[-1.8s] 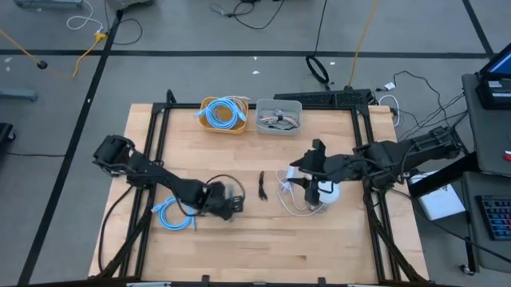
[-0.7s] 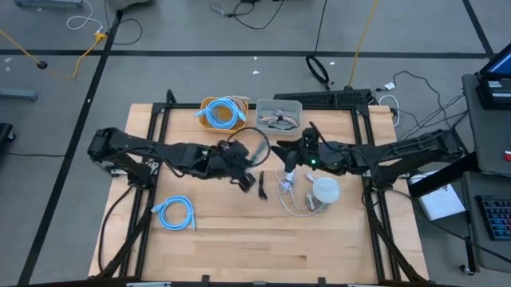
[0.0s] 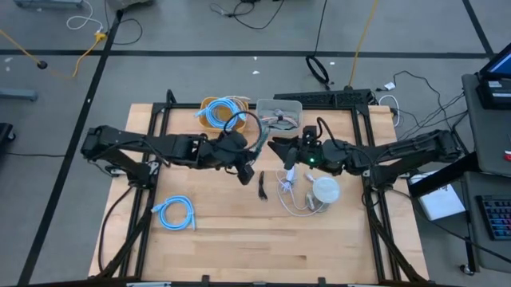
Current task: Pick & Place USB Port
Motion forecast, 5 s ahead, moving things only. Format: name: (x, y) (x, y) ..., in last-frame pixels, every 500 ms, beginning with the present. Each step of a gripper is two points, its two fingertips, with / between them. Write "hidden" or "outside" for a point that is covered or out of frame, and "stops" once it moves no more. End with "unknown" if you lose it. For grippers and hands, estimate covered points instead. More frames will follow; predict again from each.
green bundled cable: (260, 143) (267, 147) (274, 134) (278, 126) hidden hidden hidden hidden hidden (279, 124) (279, 124)
robot's left gripper: (257, 155)/(257, 155) (264, 157)/(264, 157) (264, 155)/(265, 158) (245, 147)/(252, 156) (246, 154)/(251, 161) (243, 157)/(248, 164) (241, 158)/(246, 164) (241, 157)/(246, 163) (239, 158)/(244, 164) (242, 184)/(247, 187) (254, 186)/(261, 191)
robot's right gripper: (269, 141)/(273, 138) (263, 143)/(266, 140) (266, 138)/(266, 138) (277, 112)/(277, 112) (276, 123)/(276, 122) (274, 115)/(274, 114) (272, 115)/(272, 114) (273, 120)/(273, 118) (270, 123)/(274, 114) (283, 128)/(290, 118) (292, 165)/(298, 155)

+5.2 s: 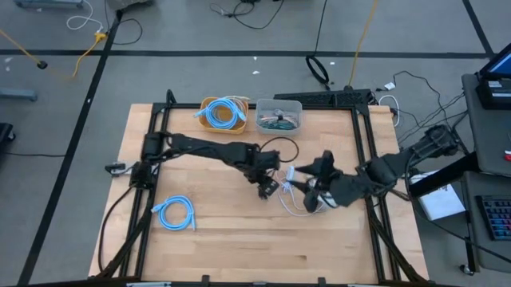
black bundled cable: (262, 186) (262, 186) (263, 172) (264, 166) (265, 163) (267, 166) (268, 166) (278, 143) hidden hidden hidden
robot's left gripper: (259, 181)/(265, 187) (256, 183)/(264, 188) (267, 175)/(268, 175) (267, 142)/(268, 143) (268, 160)/(268, 162) (270, 159)/(271, 160) (270, 159)/(271, 162) (252, 158)/(259, 171) (248, 162)/(252, 170) (243, 168)/(247, 175) (243, 164)/(247, 170)
robot's right gripper: (289, 180)/(294, 169) (302, 197)/(305, 184) (300, 191)/(305, 179) (280, 171)/(283, 164) (271, 156)/(273, 150) (267, 155)/(268, 150) (267, 150)/(267, 150) (271, 116)/(271, 116) (269, 122)/(269, 122) (272, 118)/(272, 117) (273, 117)/(273, 116)

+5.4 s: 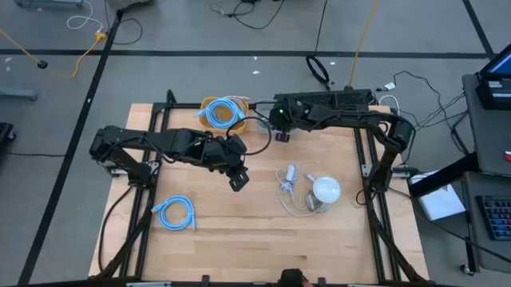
robot's right gripper: (275, 120)/(276, 113) (269, 121)/(272, 111) (266, 121)/(269, 111) (267, 131)/(270, 123) (267, 131)/(267, 131) (269, 133)/(269, 133) (267, 130)/(267, 130) (268, 126)/(268, 126) stops

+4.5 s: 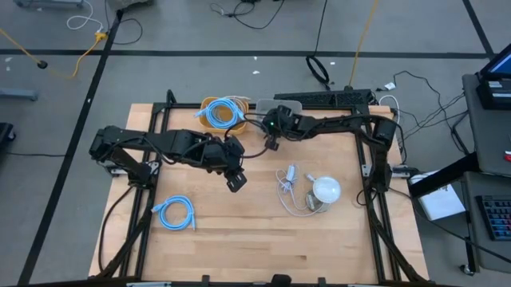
blue coiled cable: (176, 213) (176, 213) (176, 213) (176, 213) (176, 213) (176, 213) (177, 213) (177, 215) (187, 210) (214, 196) (236, 199)
robot's left gripper: (240, 164)/(243, 170) (240, 164)/(243, 171) (239, 164)/(243, 170) (227, 167)/(230, 173) (170, 214)/(175, 220) (186, 231)/(191, 235) (178, 217)/(182, 224) (176, 221)/(181, 233) (186, 226)/(187, 227) (217, 205)/(219, 206) (237, 217)/(238, 219)
robot's right gripper: (268, 127)/(268, 127) (267, 125)/(267, 125) (268, 115)/(268, 115) (267, 129)/(267, 129) (280, 152)/(280, 152) (280, 164)/(280, 164) (283, 182)/(283, 182) (282, 183)/(282, 183) (283, 188)/(283, 188) (282, 180)/(285, 176) (273, 187)/(275, 187)

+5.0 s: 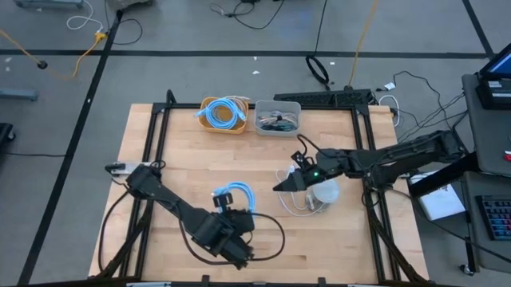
blue coiled cable: (236, 199) (248, 193) (252, 192) (258, 196) (272, 193) (281, 192) (282, 194) (281, 194) (281, 192) (266, 165) (233, 119)
robot's left gripper: (237, 217)/(238, 219) (250, 212)/(251, 214) (255, 211)/(255, 213) (261, 216)/(263, 222) (255, 194)/(259, 206) (267, 179)/(270, 191) (274, 182)/(275, 195) (271, 187)/(273, 200) (270, 190)/(271, 193) (260, 170)/(260, 173) (216, 106)/(217, 108)
robot's right gripper: (273, 187)/(275, 187) (267, 188)/(269, 188) (264, 188)/(265, 189) (265, 189)/(265, 188) (284, 199)/(283, 198) (289, 194)/(288, 191) (286, 191)/(286, 188) (281, 196)/(280, 194) (280, 196)/(280, 194) (292, 190)/(288, 174) (308, 172)/(307, 153)

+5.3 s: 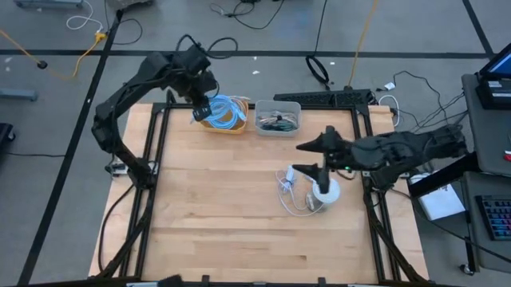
robot's left gripper: (208, 105)/(209, 107) (217, 111)/(218, 113) (215, 112)/(215, 114) (219, 117)/(219, 118) (219, 119)/(219, 120) (218, 113)/(218, 114) (215, 107)/(215, 108) (216, 113)/(216, 115) (215, 110)/(215, 112) (216, 109)/(217, 115) (213, 99)/(215, 105)
robot's right gripper: (293, 165)/(296, 148) (274, 160)/(281, 147) (270, 157)/(278, 144) (270, 153)/(278, 141) (270, 150)/(278, 139) (270, 152)/(277, 141) (269, 151)/(276, 139) stops

